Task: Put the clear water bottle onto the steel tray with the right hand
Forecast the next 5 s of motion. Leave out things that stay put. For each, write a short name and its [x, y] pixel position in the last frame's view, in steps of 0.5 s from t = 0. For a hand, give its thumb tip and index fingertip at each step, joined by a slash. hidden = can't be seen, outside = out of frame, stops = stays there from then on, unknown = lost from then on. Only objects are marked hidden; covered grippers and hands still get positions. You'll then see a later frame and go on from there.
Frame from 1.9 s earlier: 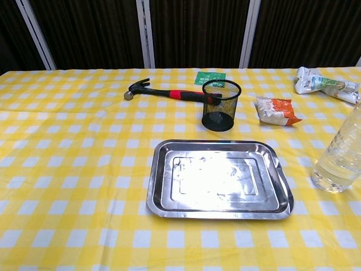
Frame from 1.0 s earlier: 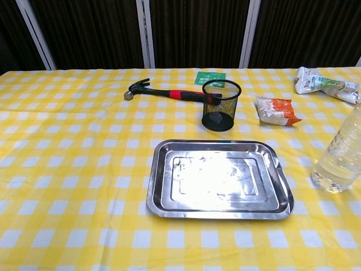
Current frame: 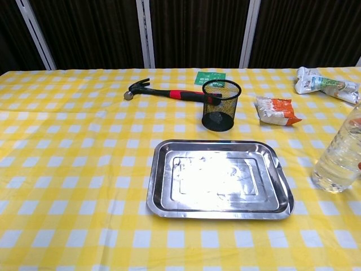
clear water bottle: [346, 143] [344, 139] [347, 141] [343, 121] [302, 109] [280, 100] [285, 63] [286, 78] [279, 133] [309, 32] [313, 59]
right robot hand: [359, 165]/[350, 123] [336, 169]/[322, 129] [330, 155]/[324, 135] [326, 126]/[322, 114] [270, 131]/[268, 116] [246, 127]/[247, 112] [253, 80]/[252, 67] [255, 91]/[253, 80] [247, 155]/[245, 142] [279, 34]/[271, 25] [281, 78]/[273, 67]

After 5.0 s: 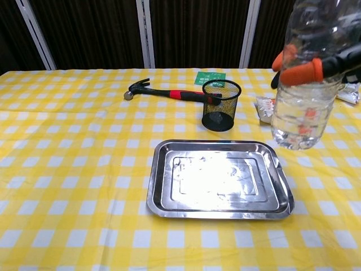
clear water bottle: [313, 59] [324, 85] [329, 98] hidden [286, 90] hidden [311, 97] [251, 102] [216, 120] [222, 140] [223, 150]
right robot hand: [281, 78]/[273, 67] [293, 102]/[288, 91] [300, 115]/[296, 104] outside [249, 114]/[248, 100] outside [274, 119]/[272, 104] [216, 122]/[219, 109] [185, 137]/[191, 123] [192, 161]/[198, 132] [206, 180]/[210, 128]

